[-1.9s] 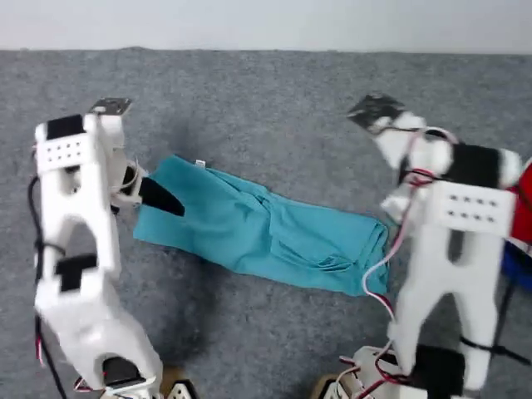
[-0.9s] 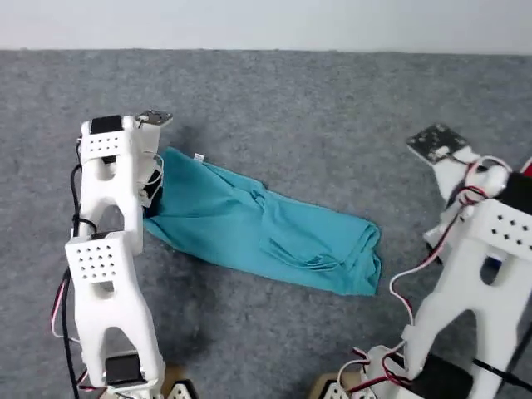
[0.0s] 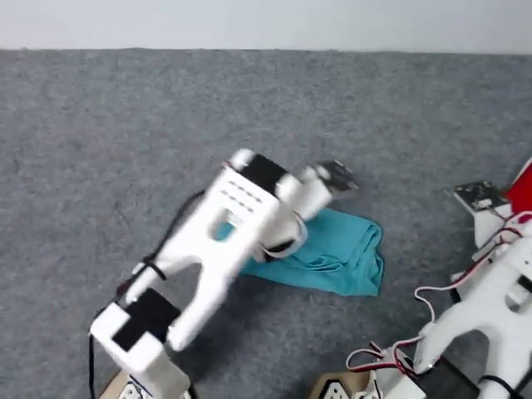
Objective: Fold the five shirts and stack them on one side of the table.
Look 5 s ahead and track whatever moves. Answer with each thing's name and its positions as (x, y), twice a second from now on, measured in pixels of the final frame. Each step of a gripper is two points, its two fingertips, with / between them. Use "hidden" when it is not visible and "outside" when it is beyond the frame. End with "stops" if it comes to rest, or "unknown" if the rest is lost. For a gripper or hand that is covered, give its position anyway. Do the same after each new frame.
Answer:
teal shirt: (298, 239) (317, 235) (317, 235) (311, 238) (311, 238) (314, 237) (318, 236) (323, 234) stops
left gripper: (270, 259)/(264, 256) (343, 268)/(337, 263) (367, 283)/(345, 263) (329, 202)/(277, 185) (205, 209)/(150, 210) (185, 216)/(130, 224) (186, 222)/(131, 230) (187, 228)/(132, 236) (192, 235)/(138, 241) (204, 242)/(149, 244) (216, 249)/(160, 248)
right gripper: (465, 296)/(471, 289) (467, 307)/(474, 300) (467, 307)/(474, 300) (424, 268)/(439, 259) (319, 262)/(352, 239) (336, 243)/(345, 239) (356, 246)/(379, 241) (375, 250)/(412, 243) (383, 249)/(427, 241) (372, 241)/(413, 234) (361, 233)/(399, 226)

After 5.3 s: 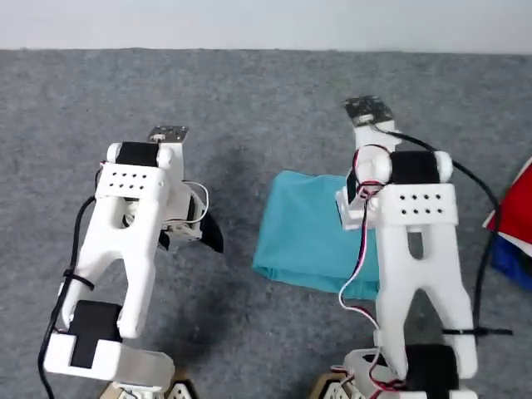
teal shirt: (325, 234) (325, 234) (325, 234) (354, 229) (427, 218) (501, 207) hidden hidden hidden hidden (526, 208)
left gripper: (223, 253)/(167, 250) (223, 253)/(167, 250) (223, 253)/(167, 250) (223, 253)/(167, 250) (223, 253)/(167, 250) (223, 253)/(167, 250) (207, 248)/(158, 245) (182, 239)/(143, 236) (156, 230)/(128, 228) (132, 281)/(114, 279) (113, 335)/(104, 333)
right gripper: (354, 228)/(391, 222) (346, 242)/(399, 237) (341, 247)/(385, 244) (341, 244)/(362, 244) outside outside outside outside (471, 232)/(504, 248) (419, 280)/(441, 286) (368, 328)/(377, 326)

